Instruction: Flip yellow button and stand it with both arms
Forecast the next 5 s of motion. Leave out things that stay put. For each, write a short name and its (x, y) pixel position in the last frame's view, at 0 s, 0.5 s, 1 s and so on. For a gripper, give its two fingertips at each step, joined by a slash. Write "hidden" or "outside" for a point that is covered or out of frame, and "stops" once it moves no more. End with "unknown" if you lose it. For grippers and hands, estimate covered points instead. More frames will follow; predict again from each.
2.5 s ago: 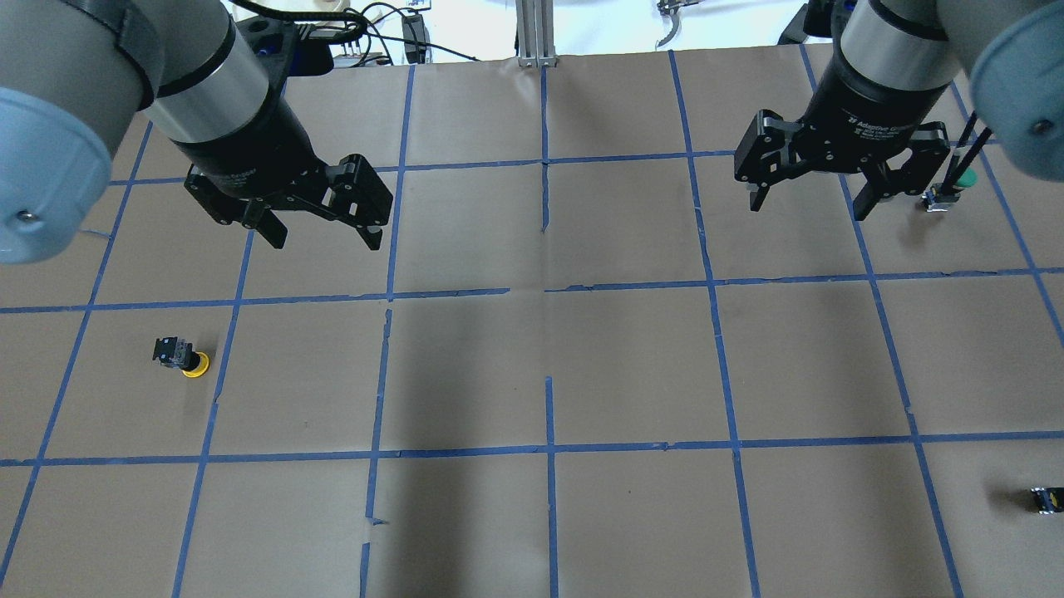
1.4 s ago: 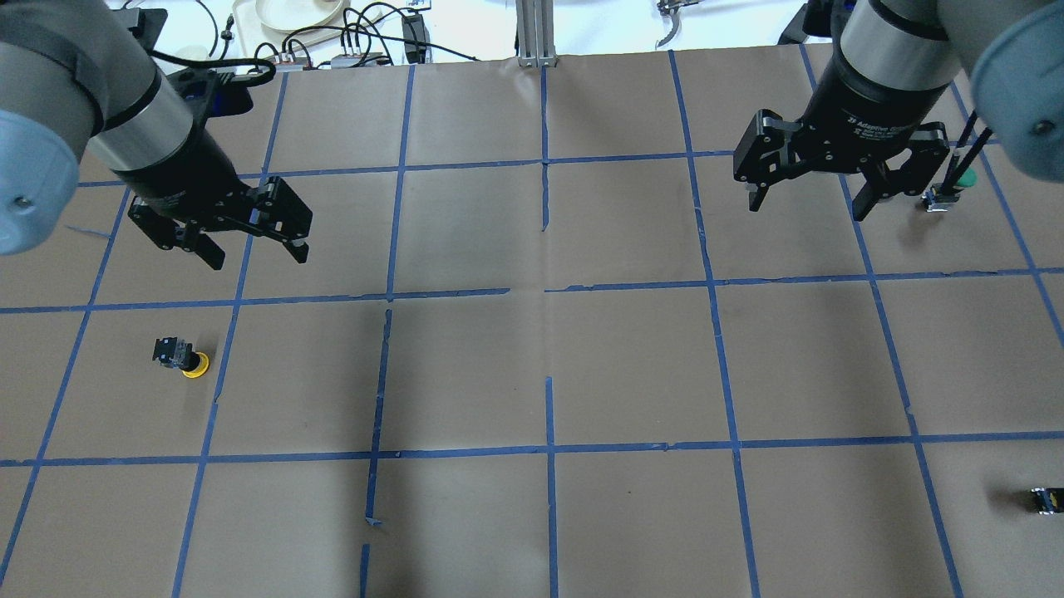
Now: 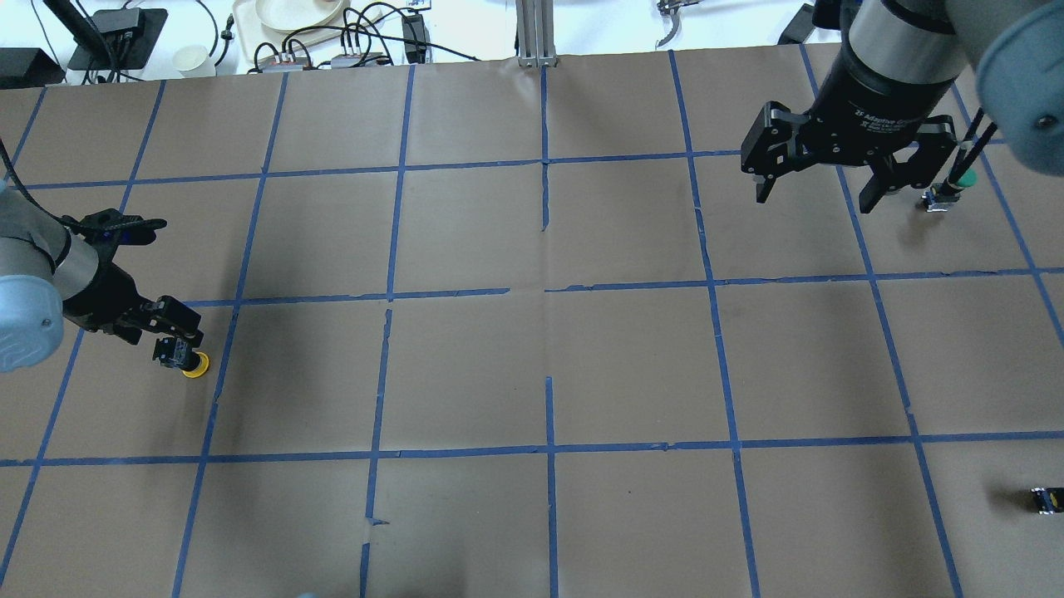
yellow push button: (181, 357) (190, 354) (200, 350) (277, 338) (423, 316) (570, 294) (652, 263) (687, 238) (688, 218) (687, 209) (687, 208)
robot's left gripper: (142, 338)/(199, 340) (147, 352)/(201, 354) (167, 353)/(189, 353) (234, 336)/(250, 334) (384, 325)/(394, 319) (554, 301)/(560, 290) (659, 273)/(661, 256) (676, 249)/(675, 230) (676, 230)/(673, 207) stops
robot's right gripper: (764, 197)/(858, 207) (759, 187)/(853, 197) (755, 184)/(847, 196) (729, 176)/(817, 190) (703, 149)/(785, 178) (693, 150)/(761, 206) (706, 184)/(775, 244) (720, 170)/(793, 235) (703, 162)/(776, 234) (703, 170)/(777, 245) (703, 177)/(774, 247)

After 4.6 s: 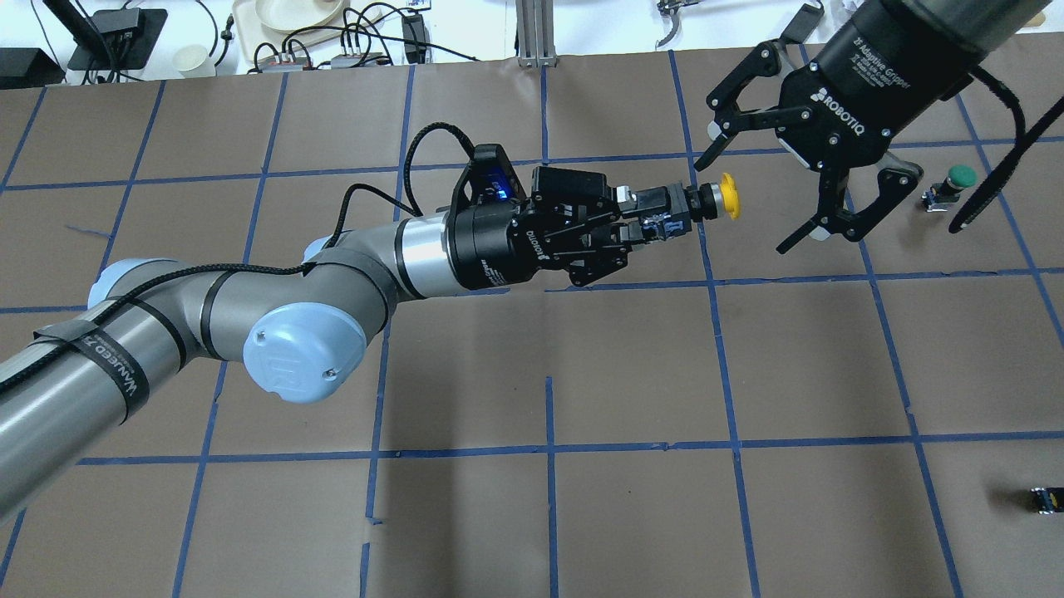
yellow push button: (687, 208) (687, 209) (686, 216) (685, 216) (685, 214) (683, 206) (677, 183) stops
robot's left gripper: (676, 224)/(672, 200) (676, 225)/(672, 201) (676, 223)/(672, 199) (676, 223)/(672, 198) (676, 221)/(671, 197) (672, 213)/(667, 188) (667, 192)/(659, 166) stops
robot's right gripper: (703, 172)/(778, 246) (704, 179)/(770, 246) (720, 207)/(738, 226) (723, 204)/(737, 219) (713, 173)/(766, 228) (712, 155)/(787, 239) (724, 128)/(781, 222) (726, 82)/(766, 182) (713, 103)/(750, 201) (705, 126)/(741, 224) (698, 130)/(731, 224)

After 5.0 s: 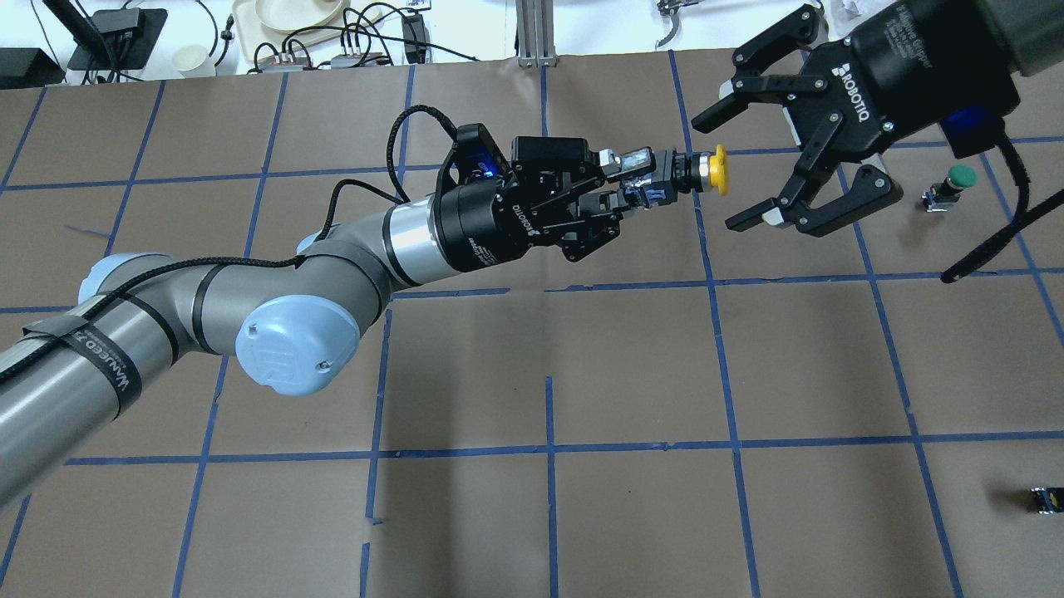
yellow push button: (675, 174) (675, 174) (676, 174) (711, 187) (780, 217) (845, 247) (890, 227) (935, 202) (959, 224) (999, 255) (1015, 270)
robot's left gripper: (665, 186)/(657, 160) (666, 186)/(657, 160) (666, 192)/(656, 159) (665, 206)/(641, 122) (657, 193)/(690, 104) (626, 140)/(677, 50) (579, 168)/(642, 103) (480, 188)/(560, 158) (381, 174)/(465, 168) (263, 169)/(345, 162) (233, 198)/(315, 190)
robot's right gripper: (698, 130)/(731, 224) (693, 147)/(715, 211) (694, 157)/(709, 200) (714, 154)/(731, 197) (793, 198)/(826, 227) (848, 224)/(889, 244) (888, 200)/(932, 209) (930, 175)/(973, 173) (956, 201)/(994, 193) (1002, 246)/(1038, 235) (1016, 257)/(1052, 246)

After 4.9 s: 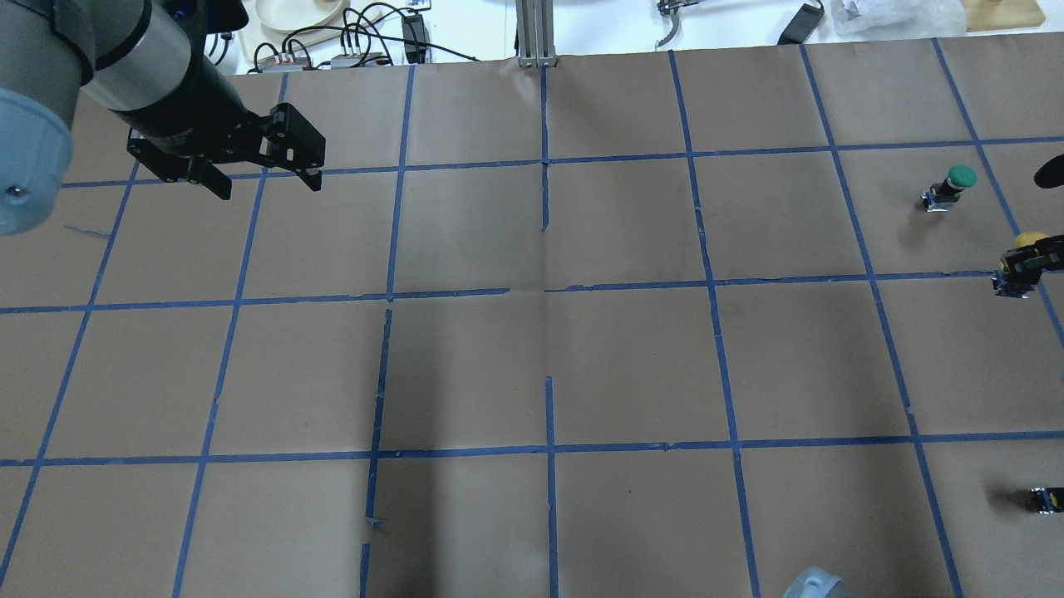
yellow push button: (1019, 266) (1003, 281) (995, 293) (988, 305) (986, 314) (991, 319) stops
robot's left gripper: (234, 192)/(316, 183) (231, 225)/(315, 217) (202, 255)/(292, 244) (194, 259)/(286, 248) (222, 197)/(309, 183) (242, 177)/(329, 166) (239, 186)/(325, 175) (235, 186)/(322, 175) (234, 186)/(321, 175) (228, 190)/(316, 178) (227, 198)/(314, 185)
robot's right gripper: (1016, 258)/(1052, 246) (1003, 271)/(1036, 262) (997, 294)/(1028, 284) (1001, 298)/(1031, 288) (983, 313)/(1012, 302) (995, 317)/(1024, 305) (985, 325)/(1048, 302) (1003, 317)/outside (1028, 303)/outside (1018, 271)/outside (894, 251)/(995, 258)

